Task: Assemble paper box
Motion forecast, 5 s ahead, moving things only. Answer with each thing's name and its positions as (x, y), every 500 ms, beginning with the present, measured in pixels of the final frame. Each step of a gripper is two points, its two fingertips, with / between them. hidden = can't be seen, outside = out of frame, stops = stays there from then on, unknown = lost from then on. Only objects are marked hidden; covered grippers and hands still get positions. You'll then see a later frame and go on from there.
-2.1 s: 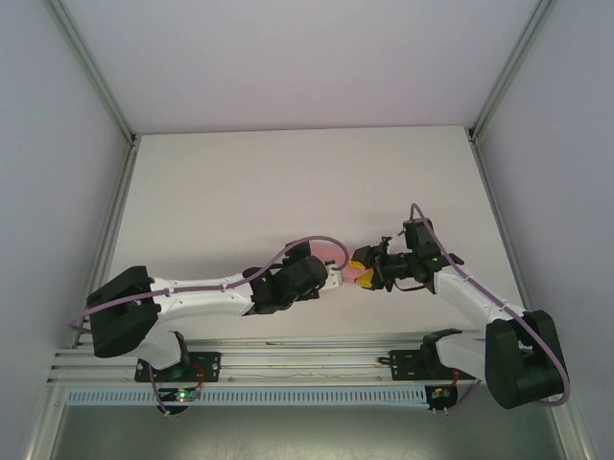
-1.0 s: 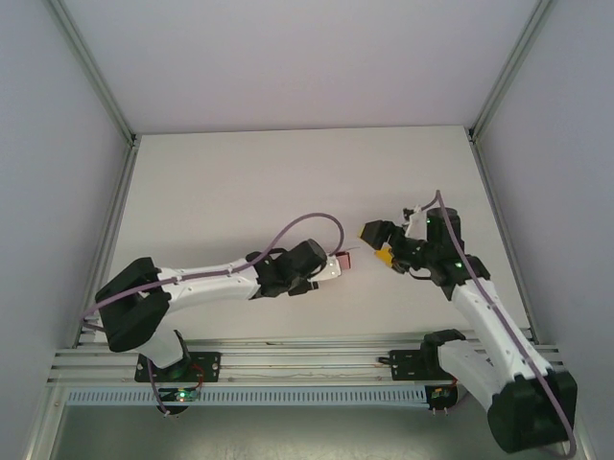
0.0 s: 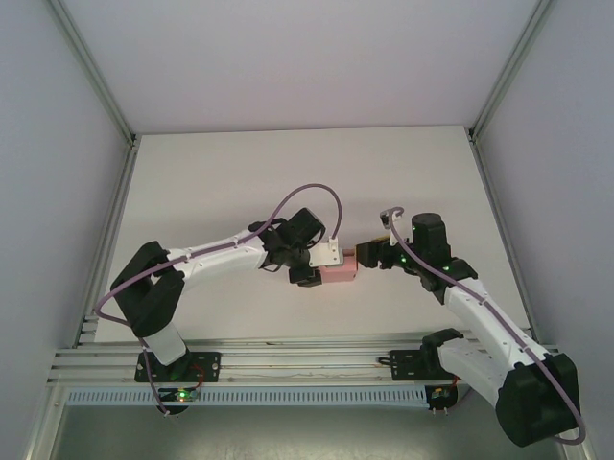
robot's left gripper: (319, 260)/(321, 277) (317, 261)/(319, 278) (317, 261)/(318, 278) (317, 260)/(319, 277) (320, 258)/(323, 275) (320, 257)/(322, 274) (320, 252)/(325, 276) (321, 244)/(330, 276) (297, 240)/(316, 266) (290, 254)/(306, 271) (289, 255)/(300, 264)
robot's right gripper: (355, 245)/(371, 239) (349, 250)/(361, 243) (354, 253)/(357, 251) (356, 250)/(356, 250) (357, 246)/(357, 246) (358, 250)/(358, 250) (357, 256)/(357, 256) (354, 251)/(354, 251) stops

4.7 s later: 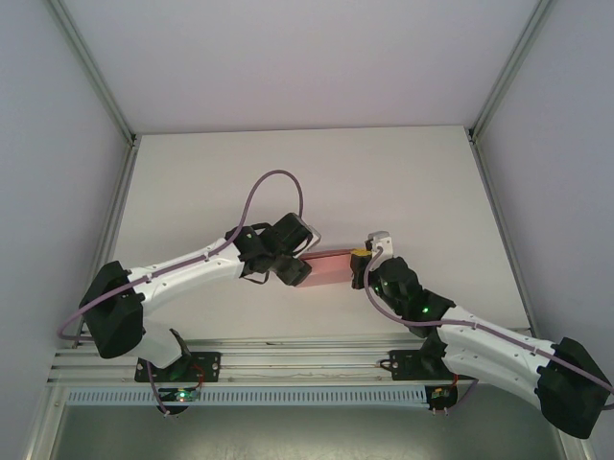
pink paper box: (323, 269) (323, 269) (322, 269) (321, 270) (323, 268) (324, 268) (329, 270) (335, 271) stops
robot's left gripper: (289, 254)/(305, 269) (291, 257)/(296, 261) (295, 261)/(295, 261) (296, 260)/(296, 260) (300, 258)/(300, 258) (299, 256)/(299, 256) (302, 264)/(302, 264) (304, 263)/(304, 263) (310, 265)/(310, 265) stops
robot's right gripper: (353, 251)/(353, 251) (353, 252)/(353, 252) (352, 252)/(352, 251) (350, 253)/(351, 253) (353, 253)/(353, 253) (353, 254)/(353, 254) (357, 266)/(357, 266) (345, 274)/(360, 270) (350, 274)/(381, 270) (368, 240)/(400, 247) (369, 254)/(394, 260)

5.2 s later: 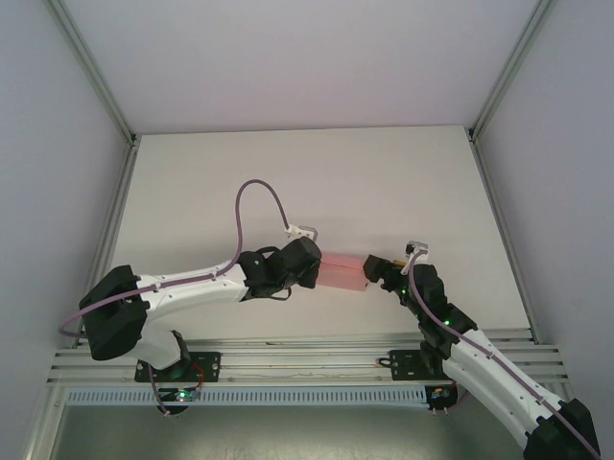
robot's left gripper: (314, 265)/(314, 265) (312, 267)/(321, 269) (301, 272)/(327, 281) (292, 258)/(326, 265) (299, 264)/(319, 259) (309, 261)/(318, 257) (311, 260)/(314, 258) (312, 256)/(315, 255) (314, 252)/(317, 250) stops
robot's right gripper: (370, 255)/(393, 260) (370, 256)/(389, 261) (368, 256)/(386, 262) (367, 256)/(384, 262) (367, 256)/(383, 261) (367, 256)/(383, 261) (367, 256)/(380, 260) (366, 256)/(376, 257) (368, 249)/(373, 250) (369, 250)/(369, 250) (362, 254)/(374, 253)

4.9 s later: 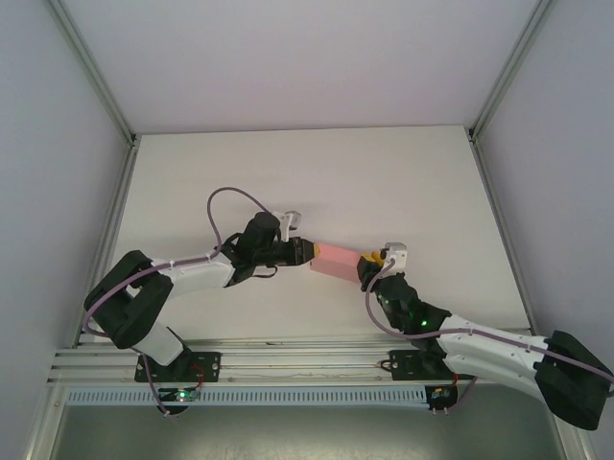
pink paper box: (340, 262) (342, 264) (338, 266) (338, 266) (339, 265) (339, 263) hidden (310, 233) (309, 243) (310, 248) (310, 249)
robot's left gripper: (316, 250)/(318, 250) (310, 252)/(326, 252) (296, 238)/(324, 240) (229, 236)/(265, 234) (211, 257)/(246, 253) (211, 262)/(247, 258) (208, 263)/(243, 258) (207, 265)/(241, 259) (207, 266)/(242, 260) (208, 266)/(242, 260) (206, 239)/(242, 234)
robot's right gripper: (364, 253)/(372, 253) (363, 251)/(381, 251) (355, 242)/(387, 241) (325, 255)/(349, 228) (335, 271)/(348, 239) (338, 264)/(342, 248) (324, 232)/(327, 219) (312, 236)/(312, 225) (310, 252)/(309, 234) (311, 270)/(309, 236) (327, 228)/(350, 198)

